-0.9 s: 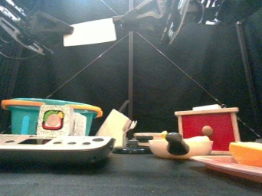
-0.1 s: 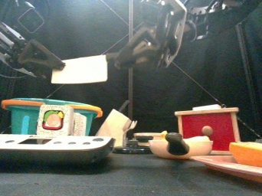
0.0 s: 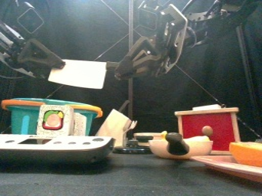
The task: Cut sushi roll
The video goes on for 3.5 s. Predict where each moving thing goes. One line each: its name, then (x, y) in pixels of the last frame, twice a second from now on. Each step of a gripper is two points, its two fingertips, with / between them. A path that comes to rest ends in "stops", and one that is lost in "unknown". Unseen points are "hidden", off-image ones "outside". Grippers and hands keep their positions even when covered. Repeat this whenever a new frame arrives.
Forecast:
toy cleaver with white blade: (82, 73) (79, 92) (79, 98) (78, 105) (77, 112) (78, 116) (79, 120) (79, 123)
left gripper: (65, 64)/(63, 66) (60, 86)/(57, 88) (55, 100)/(53, 102) (53, 104)/(51, 106) (53, 107)/(50, 109) (54, 107)/(51, 109) (55, 108)/(52, 110) (56, 108)/(52, 111)
right gripper: (115, 76)/(117, 72) (116, 91)/(117, 87) (107, 89)/(108, 86) (108, 99)/(109, 95) (108, 108)/(110, 104) (109, 114)/(111, 110) (110, 120)/(112, 116) (111, 124)/(112, 120)

